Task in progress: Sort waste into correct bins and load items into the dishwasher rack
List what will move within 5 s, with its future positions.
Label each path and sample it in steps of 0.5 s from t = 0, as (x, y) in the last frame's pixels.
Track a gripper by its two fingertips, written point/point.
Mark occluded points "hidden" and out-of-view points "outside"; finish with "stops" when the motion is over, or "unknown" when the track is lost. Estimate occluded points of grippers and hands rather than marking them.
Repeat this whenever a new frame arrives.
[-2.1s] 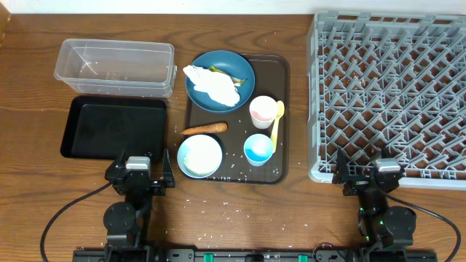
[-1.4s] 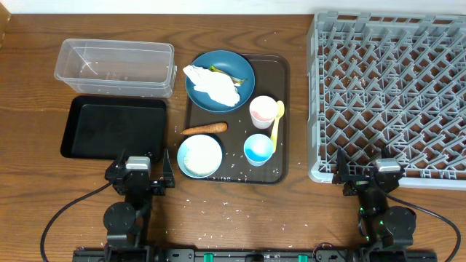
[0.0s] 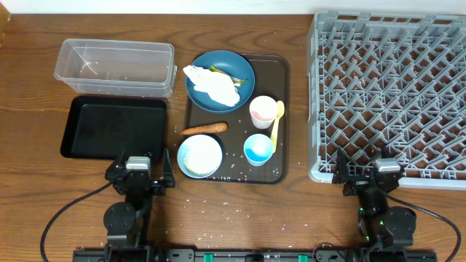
crumpled white napkin: (214, 84) (214, 84) (214, 84) (214, 84) (214, 84) (219, 88) (218, 85) (206, 78) (146, 65) (128, 72) (128, 72)
yellow-green wrapper: (227, 76) (227, 76) (227, 76) (227, 76) (227, 76) (231, 79) (228, 75) (214, 65) (151, 47) (152, 70) (152, 70)
robot's left gripper: (126, 150)/(165, 150) (130, 126)/(173, 135) (151, 46)/(194, 55) (211, 50)/(246, 58) (203, 83)/(232, 71) (208, 85)/(233, 74) (219, 82)/(221, 81) (196, 47)/(197, 46) (131, 47)/(133, 45) (116, 64)/(139, 43) (174, 66)/(207, 57)
robot's right gripper: (340, 149)/(380, 146) (350, 136)/(397, 130) (347, 99)/(393, 93) (337, 100)/(378, 94) (334, 108)/(374, 102) (331, 111)/(369, 106) stops

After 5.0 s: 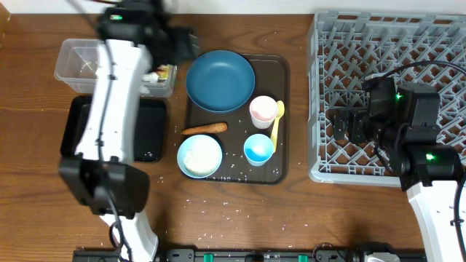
pink cup: (264, 111) (264, 111) (263, 111) (261, 112) (262, 99) (266, 74) (274, 68) (287, 67) (317, 78) (350, 108) (362, 126)
robot's left gripper: (174, 66)/(207, 57) (238, 108)/(266, 114) (241, 105)/(258, 108) (248, 110)/(249, 110) (234, 86)/(234, 86) (250, 72)/(250, 71) (266, 77)/(266, 77) (267, 79)/(268, 76) (258, 79)/(261, 77) (213, 84)/(220, 83) (204, 83)/(211, 82)
robot's right gripper: (329, 111)/(367, 106) (329, 112)/(367, 107) (329, 115)/(367, 110) (329, 115)/(367, 110) (318, 85)/(352, 78) (276, 89)/(295, 65) (268, 91)/(282, 64) (279, 84)/(287, 67) (305, 85)/(316, 79) (360, 117)/(384, 122) (351, 127)/(374, 131)

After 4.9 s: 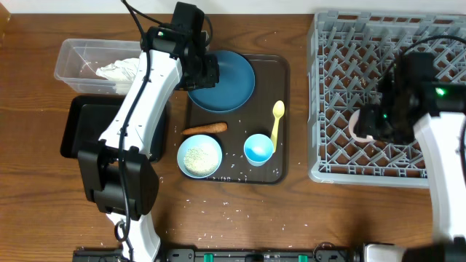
pink cup: (364, 125) (351, 128) (339, 131) (331, 132) stops
light blue cup: (258, 149) (258, 149) (258, 149) (259, 148) (259, 145) (257, 125) (254, 101) (250, 77) (273, 73) (301, 74) (330, 75)
robot's left gripper: (204, 83)/(212, 82) (203, 84)/(211, 83) (206, 91)/(214, 90) (240, 129)/(255, 132) (244, 144)/(245, 144) (244, 119)/(245, 119) (236, 84)/(236, 84) (238, 80)/(238, 80) (238, 80)/(238, 79) (237, 83)/(239, 78) (229, 86)/(233, 81)
robot's right gripper: (357, 129)/(380, 133) (328, 135)/(350, 137) (321, 122)/(358, 125) (336, 101)/(375, 105) (336, 102)/(375, 105) (304, 78)/(333, 76) (257, 77)/(270, 59) (248, 80)/(254, 60) (243, 84)/(247, 66) (253, 77)/(258, 62) (313, 80)/(330, 78)

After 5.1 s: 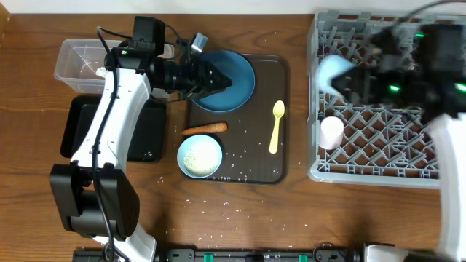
light blue cup: (336, 75) (408, 124) (396, 127) (387, 129) (382, 131) (379, 133) (376, 135) stops
robot's left gripper: (224, 87)/(229, 83) (203, 91)/(210, 88) (199, 92)/(207, 89) (199, 95)/(207, 92) (197, 96)/(205, 92) (193, 98)/(202, 95) (192, 103)/(201, 100) (164, 108)/(174, 104) (174, 129)/(182, 127) (218, 147)/(232, 145) (217, 159)/(228, 158)
robot's right gripper: (335, 82)/(354, 82) (399, 123)/(427, 131) (387, 122)/(410, 131) (375, 125)/(396, 134) (370, 124)/(402, 137) (372, 98)/(406, 108) (286, 47)/(318, 45) (247, 70)/(271, 72) (240, 86)/(267, 87) (245, 84)/(273, 85) (251, 84)/(279, 85)

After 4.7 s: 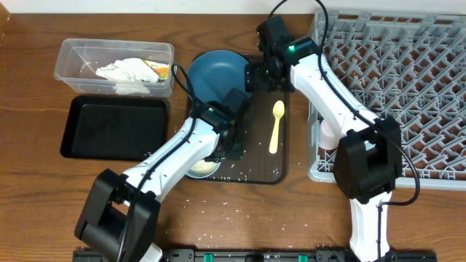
light blue bowl: (199, 156) (198, 156) (193, 147) (162, 133) (139, 122) (133, 116) (121, 106) (117, 104) (122, 108) (125, 109) (160, 122)
white rice: (199, 159) (199, 159) (194, 151) (163, 135) (136, 126) (130, 128) (126, 136) stops
robot's left gripper: (217, 154)/(231, 153) (220, 160)/(225, 159) (217, 155)/(218, 155) (177, 116)/(177, 116) (138, 110)/(138, 109) (132, 106)/(132, 105) (114, 95)/(113, 94) (106, 95)/(106, 95) (109, 98)/(108, 97) (110, 99)/(110, 98) (161, 106)/(161, 106)
robot's right gripper: (248, 85)/(275, 86) (252, 84)/(279, 85) (251, 84)/(283, 85) (252, 86)/(285, 87) stops

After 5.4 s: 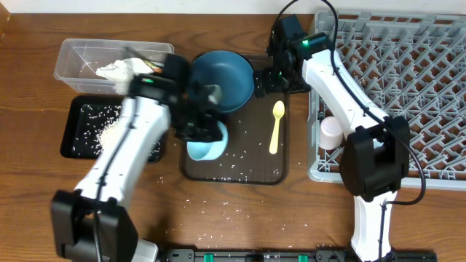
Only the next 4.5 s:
light blue bowl: (206, 140) (216, 149) (218, 152) (218, 152) (221, 154) (241, 126) hidden hidden hidden hidden
robot's left gripper: (220, 138)/(221, 138) (236, 152)/(236, 152) (219, 150)/(237, 151) (133, 120)/(152, 109) (123, 124)/(142, 112) (123, 124)/(141, 112) (123, 121)/(141, 109) (122, 116)/(141, 105) stops
robot's right gripper: (257, 92)/(289, 89) (267, 88)/(298, 86) (265, 89)/(295, 88) (227, 133)/(249, 127) (238, 157)/(243, 156) (255, 136)/(255, 136) (361, 33)/(361, 33) (387, 19)/(387, 19) (376, 26)/(376, 26) (371, 29)/(371, 29)

